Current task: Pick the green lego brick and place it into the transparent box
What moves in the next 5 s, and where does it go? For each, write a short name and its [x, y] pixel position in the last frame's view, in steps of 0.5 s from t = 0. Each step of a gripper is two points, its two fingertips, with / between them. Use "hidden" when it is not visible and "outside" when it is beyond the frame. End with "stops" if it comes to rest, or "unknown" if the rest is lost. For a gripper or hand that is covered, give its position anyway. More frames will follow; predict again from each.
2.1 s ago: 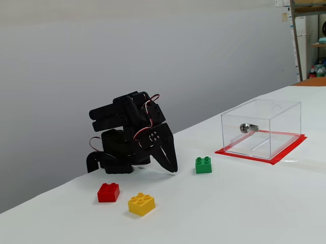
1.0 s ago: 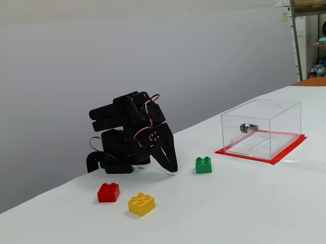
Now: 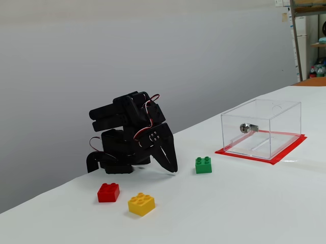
gripper: [173, 177]/[173, 177] [173, 177]/[173, 177] [174, 174]/[174, 174] [178, 154]/[178, 154] [187, 142]/[187, 142] [187, 142]/[187, 142] [192, 147]/[192, 147] [198, 151]/[191, 160] [200, 150]/[198, 159] [197, 157]/[195, 166] [198, 163]/[195, 173]

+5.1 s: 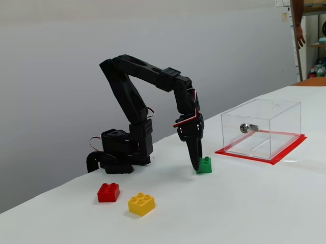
green lego brick: [203, 165] [203, 165] [203, 165] [208, 149] [212, 132] [220, 110] [229, 86] [246, 90] [254, 99] [258, 111] [269, 139]
gripper: [197, 165]/[194, 175] [198, 167]/[195, 178] [201, 167]/[198, 177] [201, 168]/[199, 173] [211, 141]/[210, 145] [214, 114]/[213, 116] [226, 96]/[229, 97] [237, 99]/[242, 100] [244, 105]/[250, 106] [244, 108]/[254, 110] [244, 108]/[255, 110]

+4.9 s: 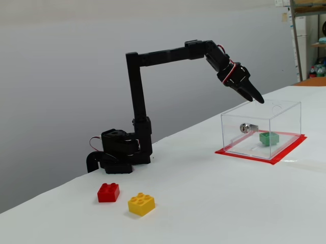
gripper: [244, 108]/[255, 110] [242, 96]/[253, 97] [235, 87]/[239, 88] [222, 83]/[222, 83] [199, 103]/[199, 103] [186, 130]/[186, 130] [188, 150]/[188, 150] [190, 169]/[190, 169] [175, 176]/[175, 176] stops

